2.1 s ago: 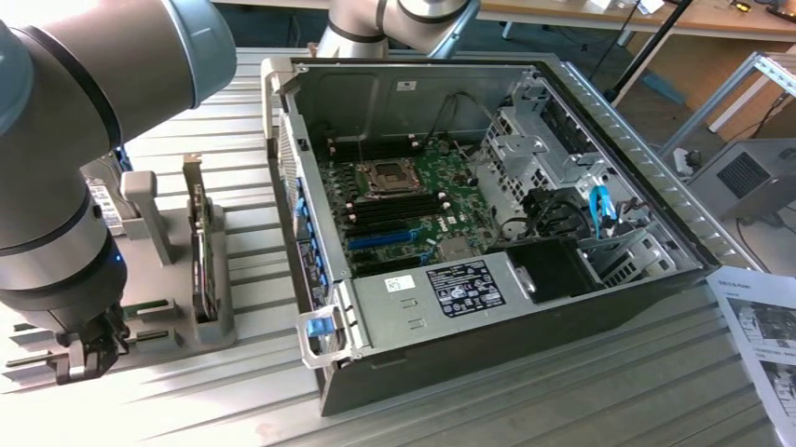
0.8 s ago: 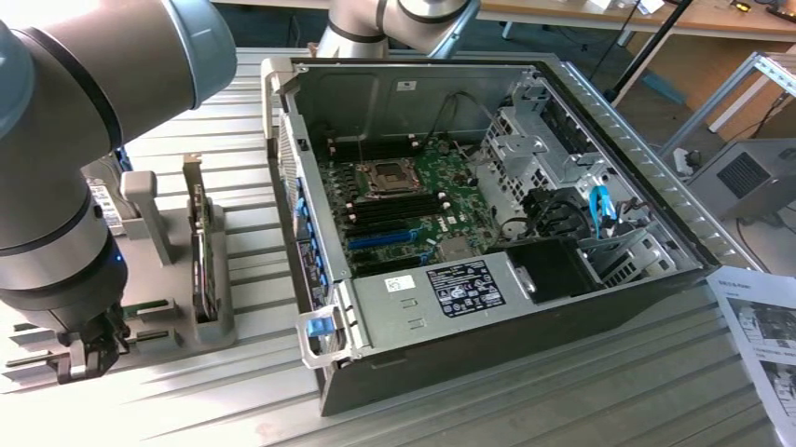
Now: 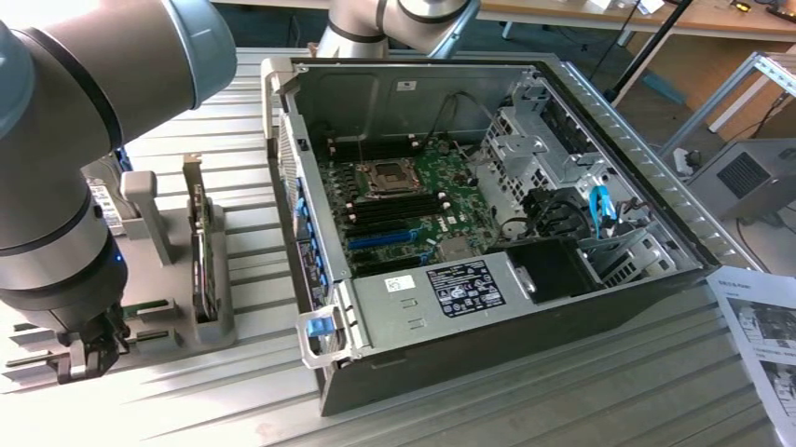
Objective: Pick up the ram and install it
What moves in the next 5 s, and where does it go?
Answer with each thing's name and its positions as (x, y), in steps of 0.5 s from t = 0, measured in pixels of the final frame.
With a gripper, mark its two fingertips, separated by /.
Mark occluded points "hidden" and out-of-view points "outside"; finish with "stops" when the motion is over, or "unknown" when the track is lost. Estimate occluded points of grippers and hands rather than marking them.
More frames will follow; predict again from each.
green RAM stick: (90, 350) (90, 350) (90, 350) (89, 350) (89, 349) (88, 348) (87, 347) (85, 346) (83, 345) (80, 342) (77, 338)
gripper: (128, 342)/(127, 353) (127, 346)/(127, 349) (127, 346)/(127, 348) (127, 346)/(127, 348) (126, 345)/(126, 347) (125, 343)/(125, 345) (124, 342)/(124, 344) (123, 340)/(123, 342) (121, 337)/(121, 340) (119, 335)/(119, 337) (116, 331)/(116, 333)

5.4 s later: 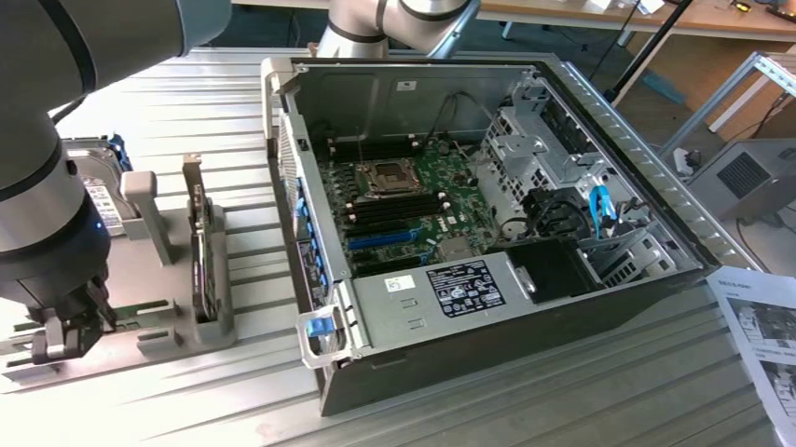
green RAM stick: (75, 334) (71, 330) (67, 325) (63, 321) (58, 316) (55, 312) (51, 308) (47, 304) (44, 300) (39, 296) (33, 290)
gripper: (114, 328)/(114, 330) (111, 324)/(111, 326) (108, 320)/(108, 322) (104, 316)/(104, 318) (101, 312)/(101, 314) (97, 307)/(97, 309) (93, 302)/(93, 304) (90, 298)/(90, 301) (87, 295)/(87, 297) (83, 290)/(83, 292) (79, 284)/(79, 287)

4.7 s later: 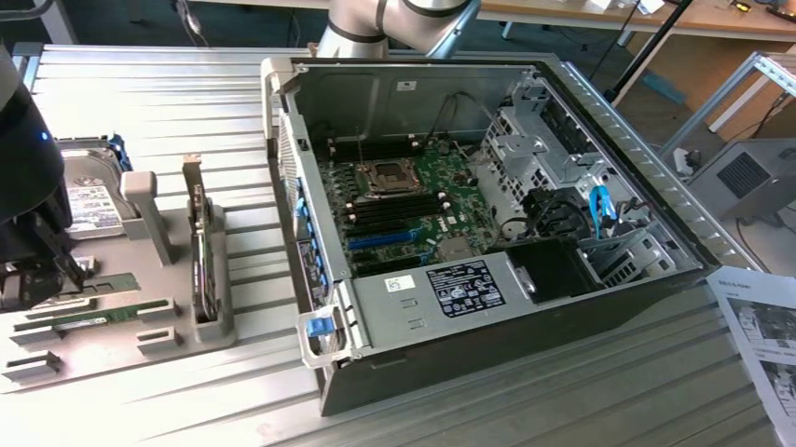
green RAM stick: (36, 293) (31, 288) (26, 281) (19, 272) (13, 266) (8, 259) (5, 252) (2, 245) (0, 239) stops
gripper: (82, 288)/(81, 290) (77, 282)/(77, 284) (71, 275)/(71, 278) (64, 266)/(64, 269) (57, 258)/(57, 260) (52, 251)/(51, 253) (46, 244)/(45, 246) (39, 236)/(39, 238) (34, 229)/(34, 232) stops

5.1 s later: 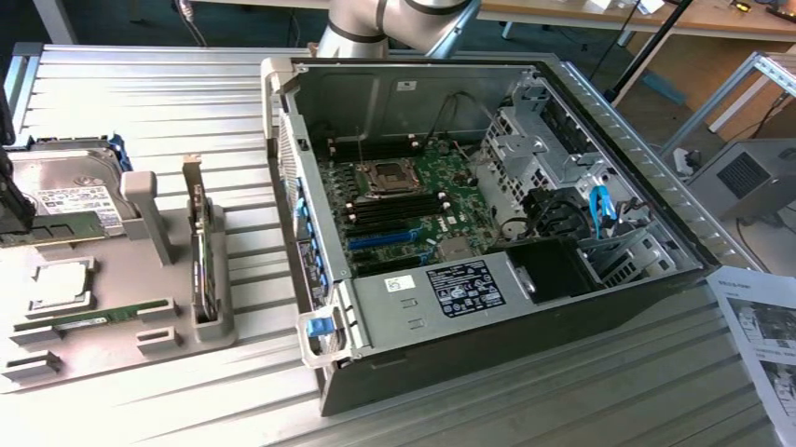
green RAM stick: (0, 236) (17, 233) (38, 230) (64, 227) (97, 223) (136, 219) (183, 213) (222, 209) (257, 206) (277, 202) (300, 200)
gripper: (35, 227)/(34, 229) (51, 225)/(50, 227) (91, 220)/(91, 222) (111, 217)/(111, 220) (145, 213)/(145, 215) (190, 207)/(190, 209) (224, 203)/(224, 205) (258, 198)/(259, 201) (293, 194)/(294, 196) (318, 191)/(318, 193) (337, 188)/(338, 190)

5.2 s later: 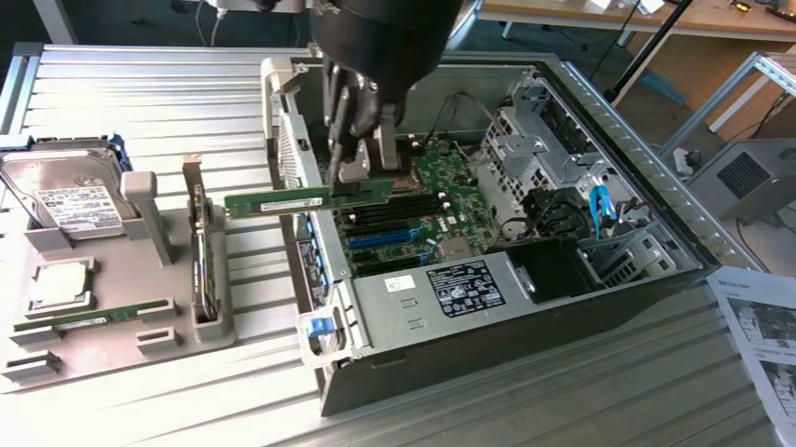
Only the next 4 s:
green RAM stick: (310, 199) (335, 196) (361, 193) (388, 190) (413, 187) (429, 185) (444, 184) (456, 182) (461, 182)
gripper: (345, 187)/(346, 189) (365, 185)/(365, 187) (391, 182)/(392, 184) (420, 178)/(421, 180) (441, 176)/(442, 177) (458, 173)/(459, 175) (472, 172)/(473, 173) (483, 170)/(484, 172) (486, 170)/(487, 172)

